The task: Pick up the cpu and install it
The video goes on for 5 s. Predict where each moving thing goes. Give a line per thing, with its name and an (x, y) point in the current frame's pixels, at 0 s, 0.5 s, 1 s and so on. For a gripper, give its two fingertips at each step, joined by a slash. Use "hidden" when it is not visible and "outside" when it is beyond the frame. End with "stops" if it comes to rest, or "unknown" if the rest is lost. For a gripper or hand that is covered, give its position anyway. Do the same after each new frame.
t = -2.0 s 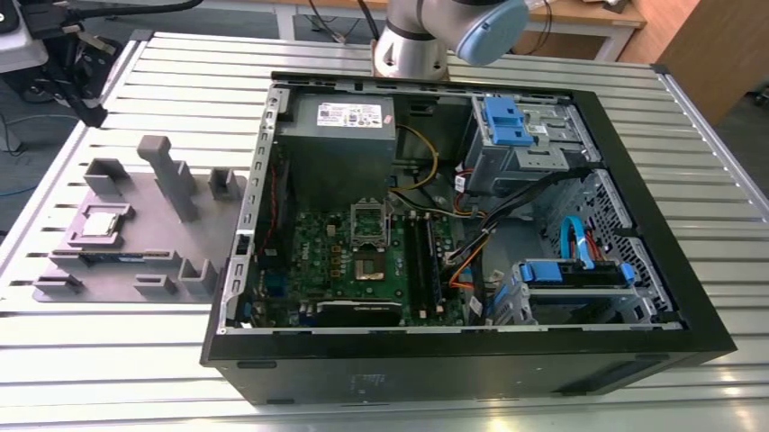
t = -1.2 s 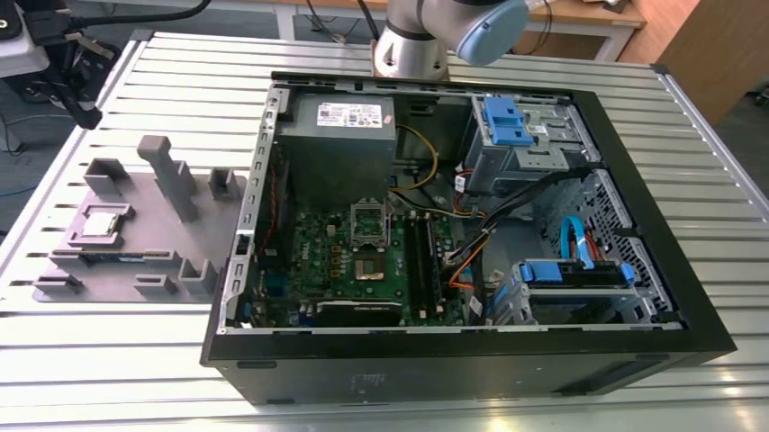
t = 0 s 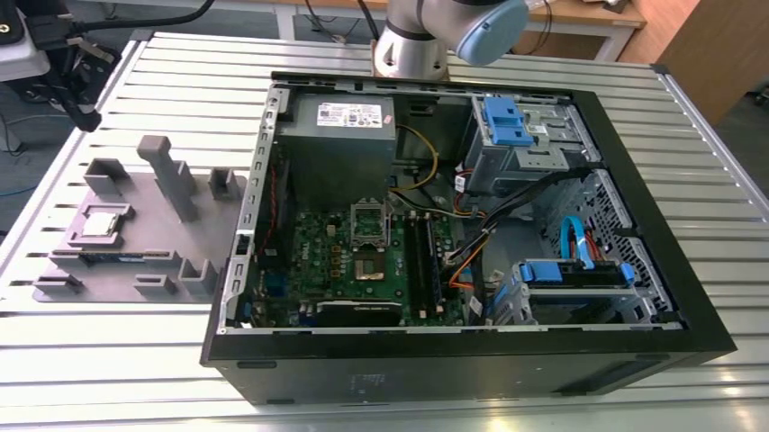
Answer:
gripper: (104, 147)/(104, 147) (103, 150)/(102, 149) (102, 154)/(101, 154) (100, 158)/(100, 158) (100, 161)/(99, 161) (99, 164)/(99, 164) (100, 167)/(99, 167) stops

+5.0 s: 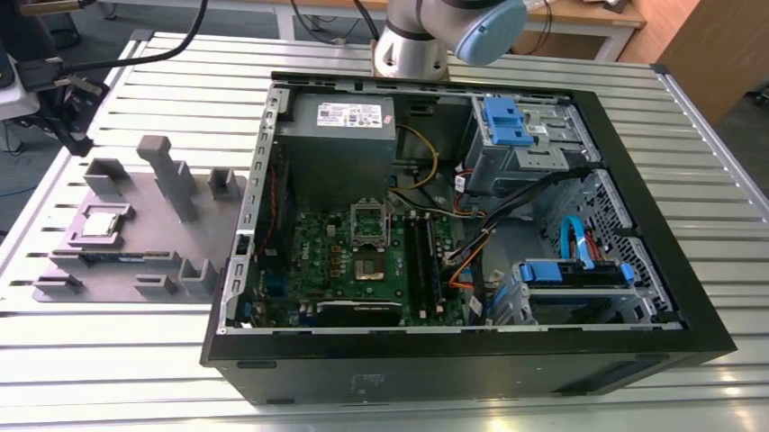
gripper: (97, 171)/(97, 171) (97, 174)/(97, 174) (97, 177)/(97, 177) (97, 183)/(96, 183) (97, 188)/(96, 188) (96, 191)/(96, 191) (96, 192)/(96, 192) (97, 193)/(97, 193) (99, 196)/(98, 196) (101, 199)/(101, 199) (102, 201)/(102, 201)

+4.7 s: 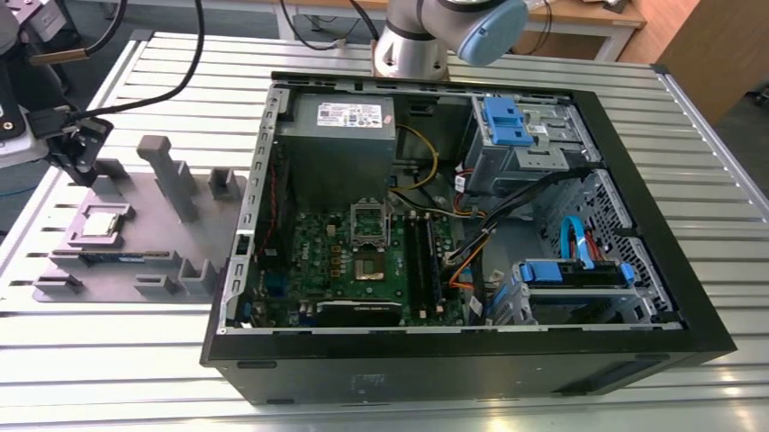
gripper: (102, 200)/(101, 200) (102, 201)/(102, 201) (103, 201)/(102, 201) (102, 203)/(102, 203) (102, 209)/(101, 209) (104, 215)/(103, 215) (103, 219)/(103, 219) (104, 224)/(103, 224) (106, 230)/(106, 230) stops

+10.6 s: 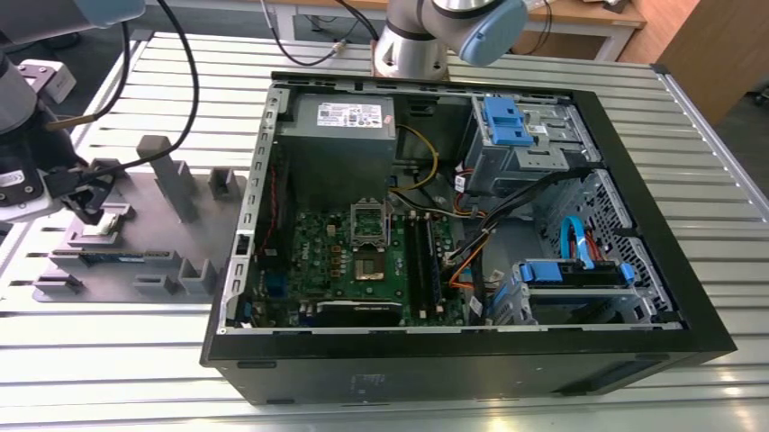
gripper: (109, 238)/(109, 238) (110, 237)/(110, 237) (111, 238)/(110, 237) (111, 238)/(110, 238) (111, 238)/(110, 238) (119, 238)/(101, 237) (126, 238)/(94, 236) stops

